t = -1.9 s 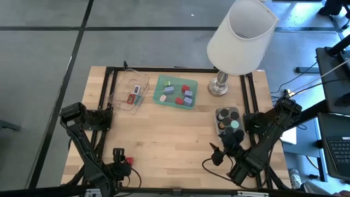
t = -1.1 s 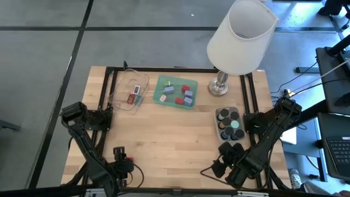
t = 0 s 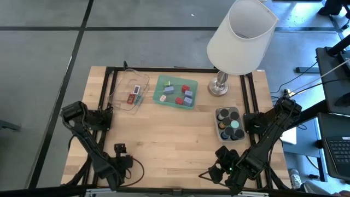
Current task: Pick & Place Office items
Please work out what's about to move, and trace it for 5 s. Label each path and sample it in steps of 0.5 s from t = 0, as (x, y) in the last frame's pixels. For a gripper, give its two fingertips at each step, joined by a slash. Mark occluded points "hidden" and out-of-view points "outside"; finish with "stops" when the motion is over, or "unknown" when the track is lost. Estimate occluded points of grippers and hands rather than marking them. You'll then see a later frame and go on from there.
red block: hidden hidden (151, 154) (168, 130) hidden (177, 93) (173, 92) (172, 93) (171, 94) (171, 96) (171, 97)
robot's left gripper: (127, 153)/(126, 167) (127, 156)/(127, 166) (148, 150)/(149, 158) (170, 112)/(172, 119) (169, 95)/(172, 102) (173, 90)/(176, 96) (171, 91)/(175, 96) (169, 92)/(174, 96) (169, 94)/(174, 98) (168, 94)/(174, 98) (166, 90)/(171, 96)

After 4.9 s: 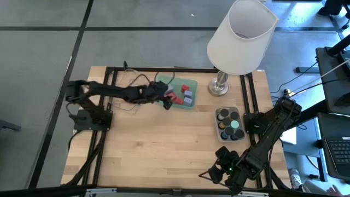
robot's left gripper: (168, 91)/(173, 97) (145, 85)/(150, 92) (129, 94)/(130, 101) (135, 104)/(133, 112) (137, 111)/(133, 119) (139, 110)/(137, 118) stops
robot's right gripper: (209, 169)/(216, 163) (209, 171)/(217, 165) (209, 171)/(216, 164) (205, 166)/(211, 157) (202, 159)/(207, 149) (202, 158)/(208, 148) (207, 155)/(212, 144) (212, 143)/(217, 133) (205, 142)/(210, 138) (192, 170)/(188, 157) (189, 155)/(184, 142)

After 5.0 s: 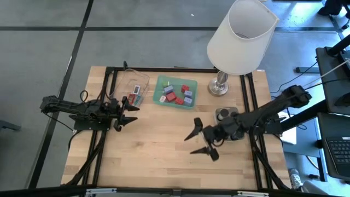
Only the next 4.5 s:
robot's right gripper: (189, 155)/(184, 142) (196, 139)/(192, 127) (205, 129)/(202, 117) (217, 122)/(214, 111) (215, 118)/(214, 109) (214, 117)/(214, 108) (214, 108)/(217, 100) stops

